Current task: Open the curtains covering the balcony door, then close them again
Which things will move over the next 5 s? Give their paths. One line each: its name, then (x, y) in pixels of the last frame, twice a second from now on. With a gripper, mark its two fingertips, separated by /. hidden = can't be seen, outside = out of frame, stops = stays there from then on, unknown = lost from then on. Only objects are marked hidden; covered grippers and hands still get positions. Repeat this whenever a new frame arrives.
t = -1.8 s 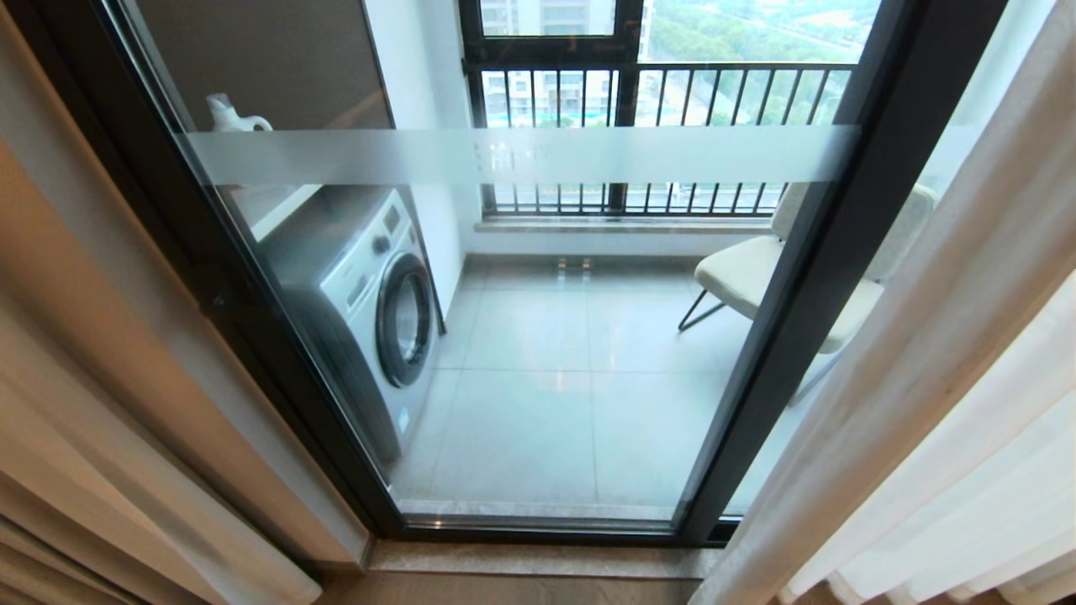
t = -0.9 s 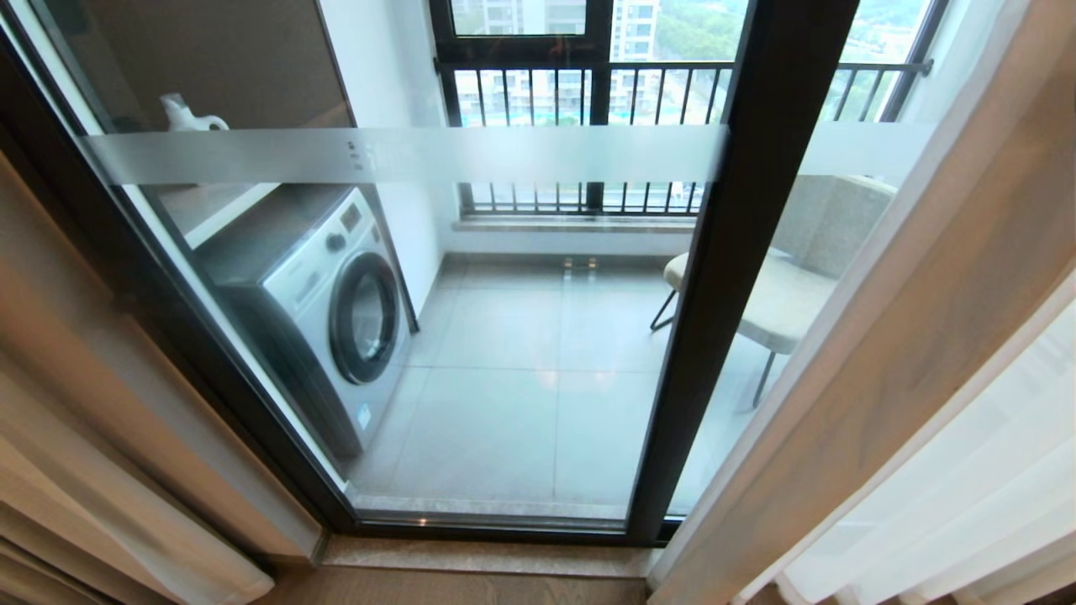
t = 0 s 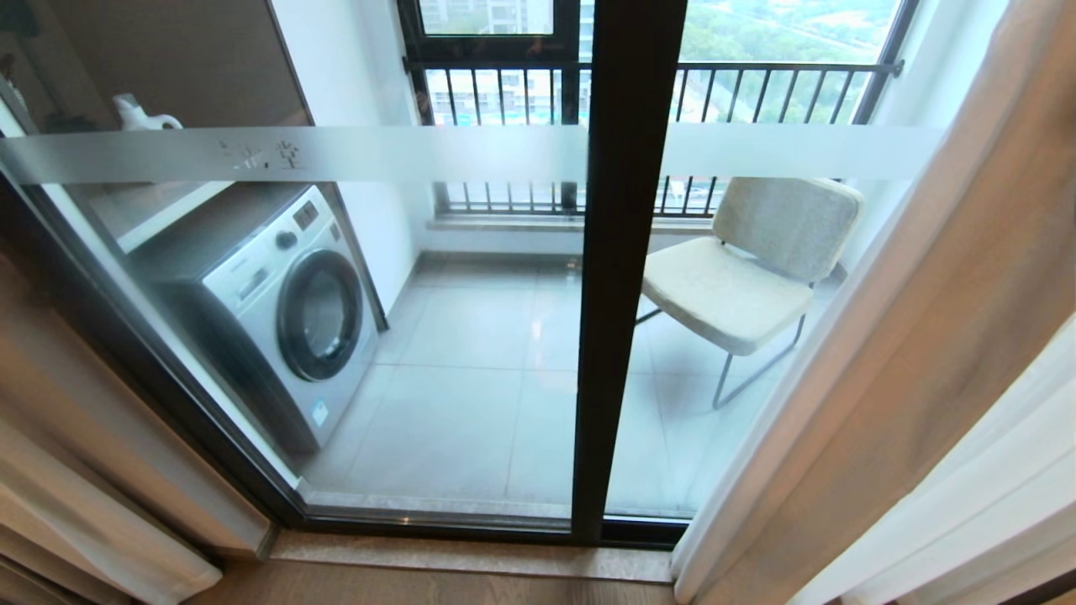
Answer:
sheer white curtain: (933, 370) (924, 357) (912, 347) (908, 339) (912, 332) (913, 331) (913, 331) (907, 332) (901, 333) (913, 339) (938, 366)

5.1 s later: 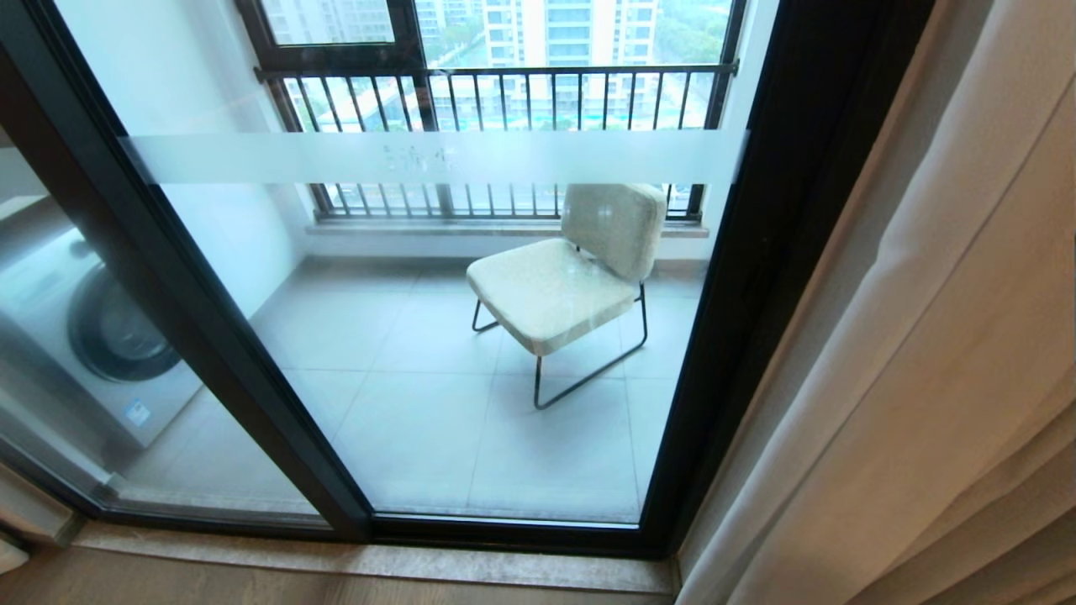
sheer white curtain: (941, 370) (964, 430) (974, 457) (963, 428) (947, 384) (942, 374) stops

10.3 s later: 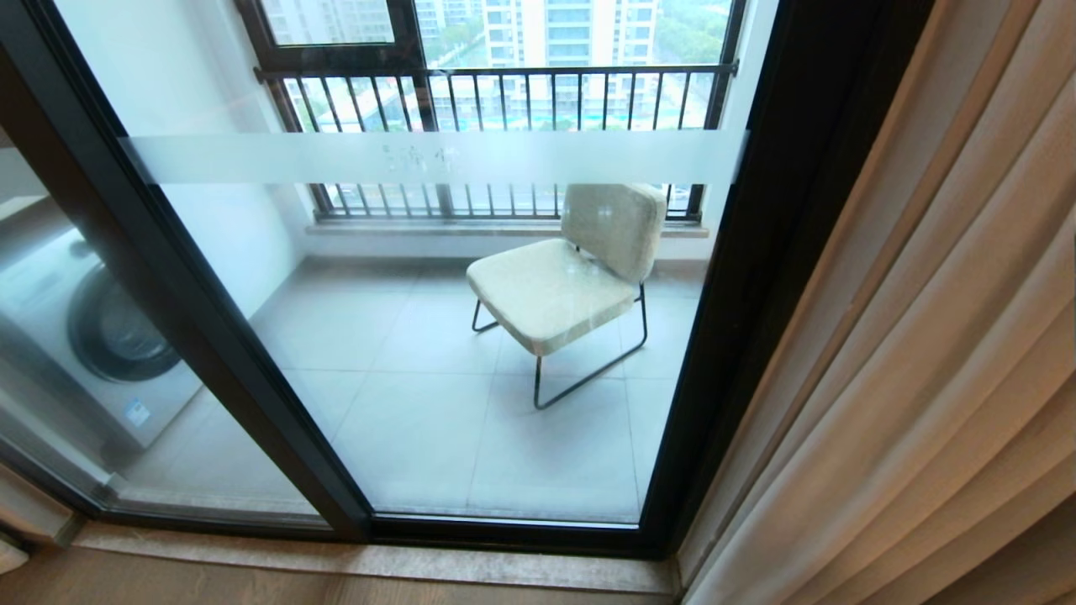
sheer white curtain: (943, 371) (943, 371) (943, 370) (940, 365) (935, 359) (929, 354) (923, 356) (923, 360) (929, 364) (935, 368) (943, 380)

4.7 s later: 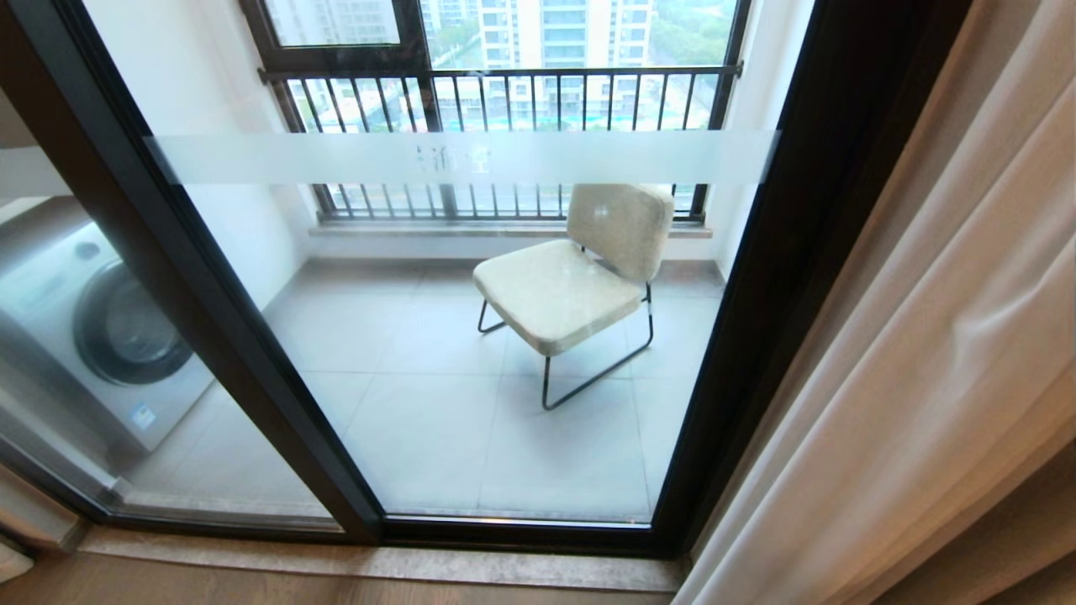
sheer white curtain: (936, 370) (946, 385) (938, 376) (919, 369) (912, 359) (907, 350) stops
robot's right gripper: outside outside (1052, 115)/(1056, 115) (1004, 103)/(1008, 103) (978, 98)/(982, 98) (964, 88)/(968, 89) (961, 79)/(965, 79) stops

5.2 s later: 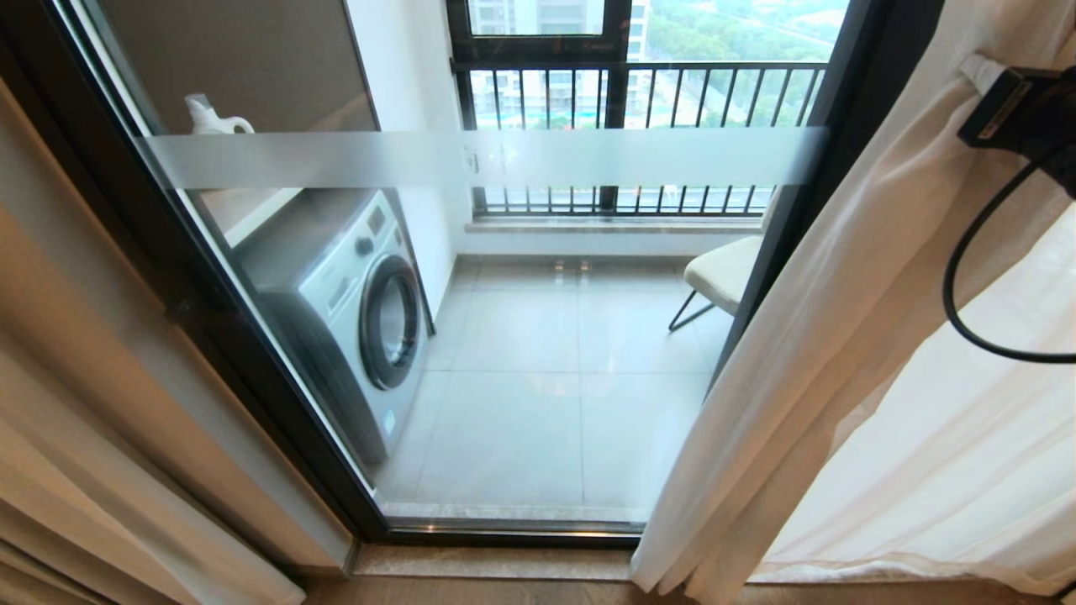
sheer white curtain: (898, 343) (898, 343) (891, 333) (861, 307) (832, 297) (820, 295) (807, 292) (801, 294) (824, 306) (852, 315) (863, 313)
robot's right gripper: (955, 84)/(958, 84) (966, 66)/(969, 66) (926, 32)/(930, 32) (786, 30)/(790, 30) (662, 72)/(666, 71) (604, 107)/(608, 106) (566, 125)/(569, 124) (565, 118)/(568, 117) (688, 59)/(691, 58) (759, 41)/(763, 41) (740, 54)/(778, 47)

